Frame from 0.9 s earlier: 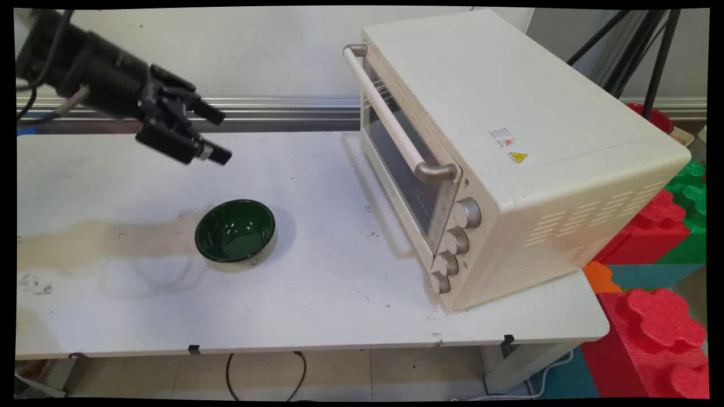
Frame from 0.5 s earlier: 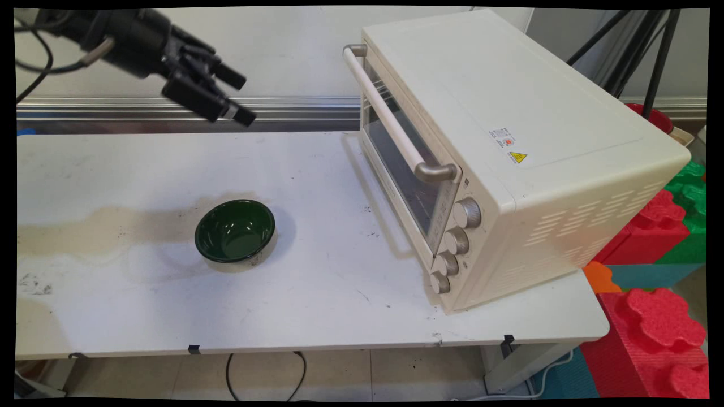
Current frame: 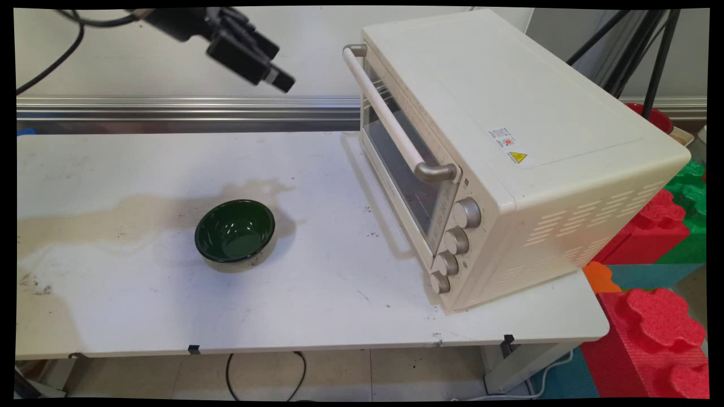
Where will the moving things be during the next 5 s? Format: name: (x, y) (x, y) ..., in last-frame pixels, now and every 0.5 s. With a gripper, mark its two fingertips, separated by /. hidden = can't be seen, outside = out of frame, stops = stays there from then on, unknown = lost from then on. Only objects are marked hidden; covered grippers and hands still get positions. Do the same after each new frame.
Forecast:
toaster oven glass door with handle: (399, 148) (399, 148) (399, 148) (399, 148) (399, 148) (399, 148) (399, 149) (397, 150) (387, 157) (371, 167) (361, 175)
black two-finger gripper: (291, 86)/(276, 52) (329, 69)/(311, 36) (356, 70)/(336, 42) (381, 82)/(360, 58) (390, 88)/(369, 71) (392, 87)/(373, 84) (398, 95)/(379, 94) (395, 105)/(381, 104) (374, 122)/(363, 121) (349, 146)/(339, 144) (333, 165)/(323, 163)

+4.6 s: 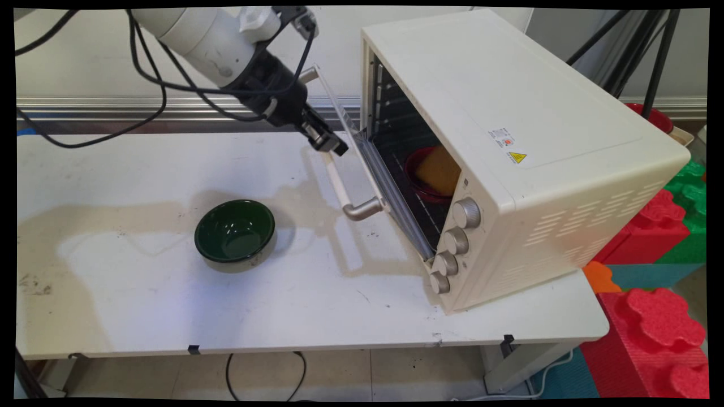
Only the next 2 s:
toaster oven glass door with handle: (368, 170) (359, 177) (351, 184) (345, 190) (341, 195)
black two-finger gripper: (344, 151)/(334, 149) (330, 168)/(320, 167) (317, 184)/(307, 184) (307, 196)/(298, 197) (298, 207)/(290, 209)

